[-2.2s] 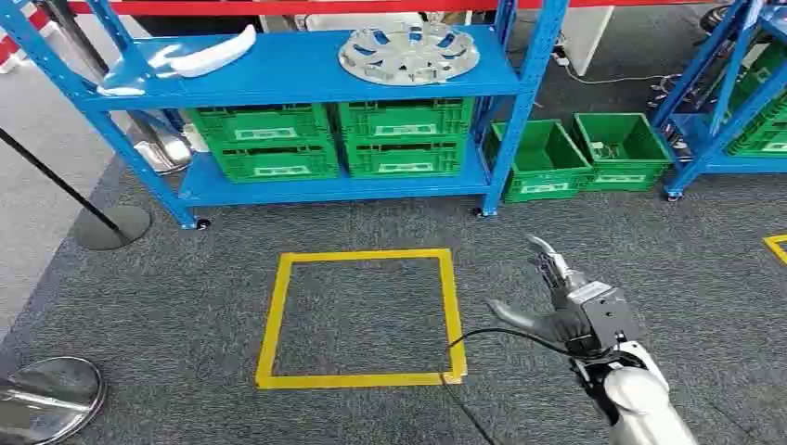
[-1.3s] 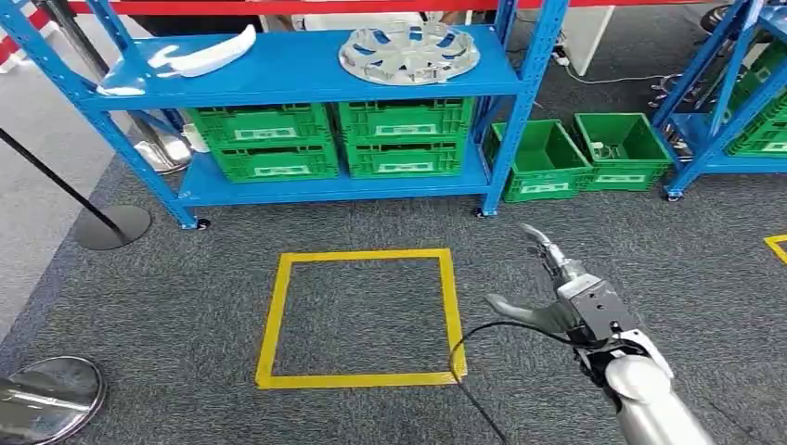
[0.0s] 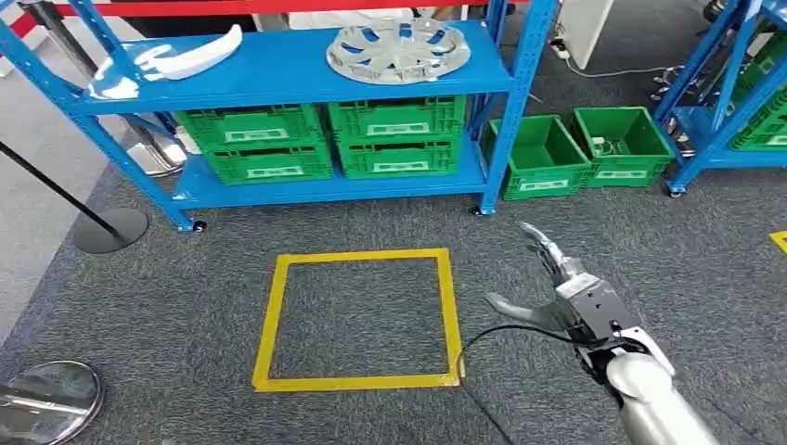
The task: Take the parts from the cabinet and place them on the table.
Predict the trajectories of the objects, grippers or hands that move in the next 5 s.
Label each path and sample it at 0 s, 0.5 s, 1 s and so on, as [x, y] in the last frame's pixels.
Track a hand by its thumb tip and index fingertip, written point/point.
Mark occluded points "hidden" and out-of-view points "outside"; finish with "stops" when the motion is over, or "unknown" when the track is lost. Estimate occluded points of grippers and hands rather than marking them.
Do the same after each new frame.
gray plastic wheel cover: [398, 50] [413, 57] [424, 66] [427, 76] [440, 88] [443, 96] [452, 108] [462, 120] [459, 130] [464, 141] [467, 153]
right robot hand: [484, 294]/[519, 222] [483, 296]/[518, 225] [483, 296]/[519, 226] [488, 293]/[530, 227] [487, 294]/[530, 233] stops

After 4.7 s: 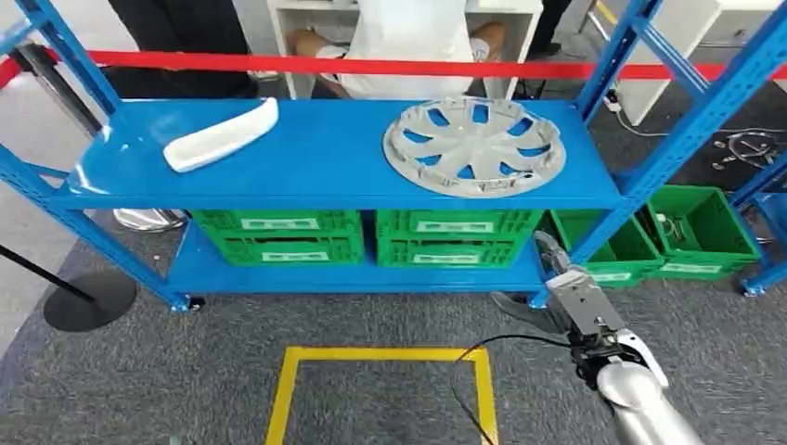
gray plastic wheel cover: [473, 146] [463, 158] [455, 171] [459, 189] [464, 207] [449, 222] [456, 231] stops
right robot hand: [491, 293]/[535, 232] [497, 295]/[533, 234] [503, 297]/[531, 235] [508, 292]/[532, 237] [513, 288]/[532, 239] [496, 288]/[535, 226] [473, 286]/[489, 210] [477, 315]/[450, 248] [475, 313]/[451, 254] [473, 311]/[451, 259] [471, 303]/[452, 262]

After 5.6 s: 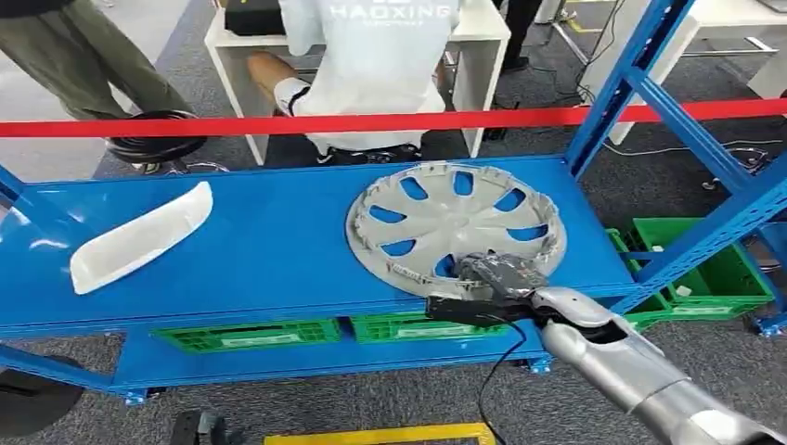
gray plastic wheel cover: [456, 231] [464, 229] [460, 226] [455, 222] [447, 226] [430, 231] [430, 232] [418, 235] stops
right robot hand: [467, 293]/[454, 266] [480, 277]/[463, 241] [488, 273]/[480, 228] [497, 277]/[498, 231] [490, 278]/[496, 230] [480, 279]/[492, 234] [482, 283]/[496, 237] [472, 283]/[487, 238] stops

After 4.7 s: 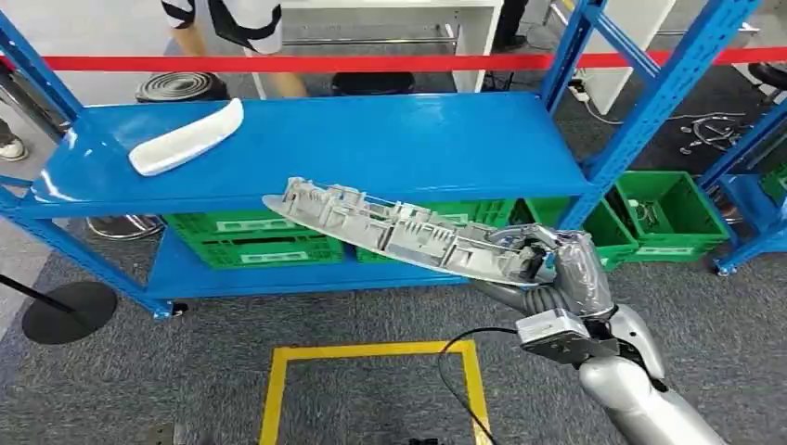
gray plastic wheel cover: [414, 234] [418, 231] [403, 247] [418, 247] [416, 257] [414, 252] [413, 256] [417, 258] [436, 261] [480, 270] [503, 279]
right robot hand: [470, 282]/[486, 237] [477, 283]/[488, 235] [460, 285]/[470, 241] [466, 284]/[477, 242] [461, 288]/[472, 247] [460, 283]/[471, 245] [461, 286]/[471, 248] [466, 290]/[475, 251] [484, 295]/[496, 257] [524, 309]/[539, 272] [543, 317]/[563, 283]

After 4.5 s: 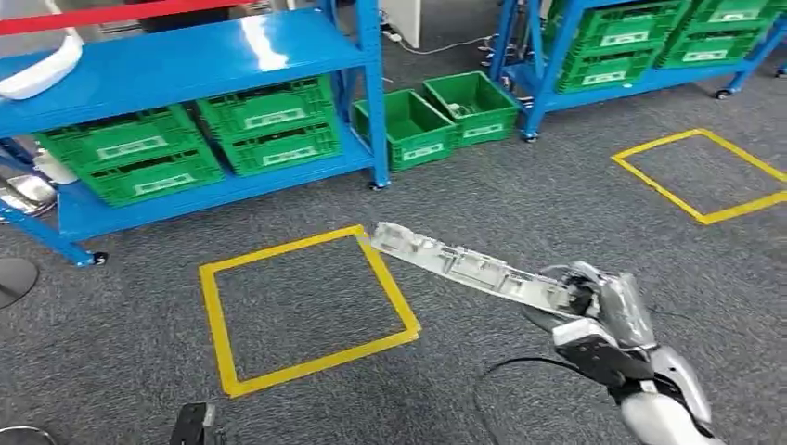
gray plastic wheel cover: [480, 270] [503, 279] [524, 285] [543, 280] [572, 278] [576, 277] [577, 273] [578, 270] [581, 265] stops
right robot hand: [524, 309]/[539, 272] [543, 317]/[563, 283] [561, 322]/[586, 291] [575, 318]/[605, 290] [600, 315]/[630, 291] [602, 316]/[634, 292] [604, 313]/[636, 289] [606, 309]/[639, 286] [608, 305]/[641, 282] stops
left robot hand: outside outside [269, 433]/[228, 415] [267, 428]/[230, 404] [275, 427]/[239, 401] [280, 424]/[243, 398] stops

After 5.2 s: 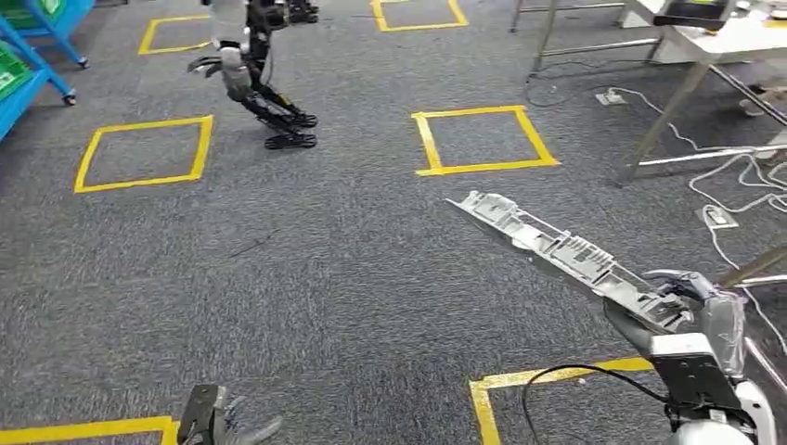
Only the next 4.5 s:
gray plastic wheel cover: [575, 261] [571, 262] [575, 258] [576, 256] [575, 254] [579, 251] [600, 242] [610, 237] stops
right robot hand: [604, 302]/[641, 277] [600, 301]/[636, 274] [603, 299]/[636, 272] [603, 297]/[636, 271] [603, 294]/[635, 268] [607, 291]/[641, 265] [625, 286]/[662, 256] [634, 281]/[671, 250] [631, 278]/[667, 248] [628, 275]/[664, 247]

